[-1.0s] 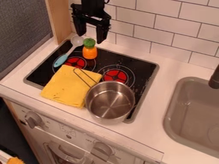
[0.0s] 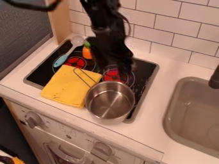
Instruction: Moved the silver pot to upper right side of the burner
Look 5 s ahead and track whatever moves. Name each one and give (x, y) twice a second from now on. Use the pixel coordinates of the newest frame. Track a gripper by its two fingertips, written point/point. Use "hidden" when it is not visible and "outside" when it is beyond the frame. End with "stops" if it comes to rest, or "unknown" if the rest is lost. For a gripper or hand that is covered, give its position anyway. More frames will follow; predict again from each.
silver pot with wire handle: (109, 101) (109, 101) (110, 101) (109, 101) (109, 101) (109, 101) (109, 101) (110, 101) (122, 95) (136, 81) (141, 69)
black robot gripper: (101, 68)/(124, 79) (128, 95)/(152, 109) (131, 103)/(154, 119) (131, 102)/(155, 118) (123, 104)/(146, 122) (119, 112)/(144, 128) (118, 116)/(140, 131) (123, 115)/(133, 124) (138, 108)/(142, 111) (152, 93)/(155, 95) (156, 79)/(158, 81)

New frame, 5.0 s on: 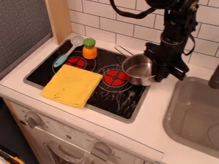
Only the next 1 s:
silver pot with wire handle: (141, 69) (136, 66) (136, 65)
black robot gripper: (156, 79)/(158, 81) (151, 78)/(154, 80) (147, 72)/(164, 78)

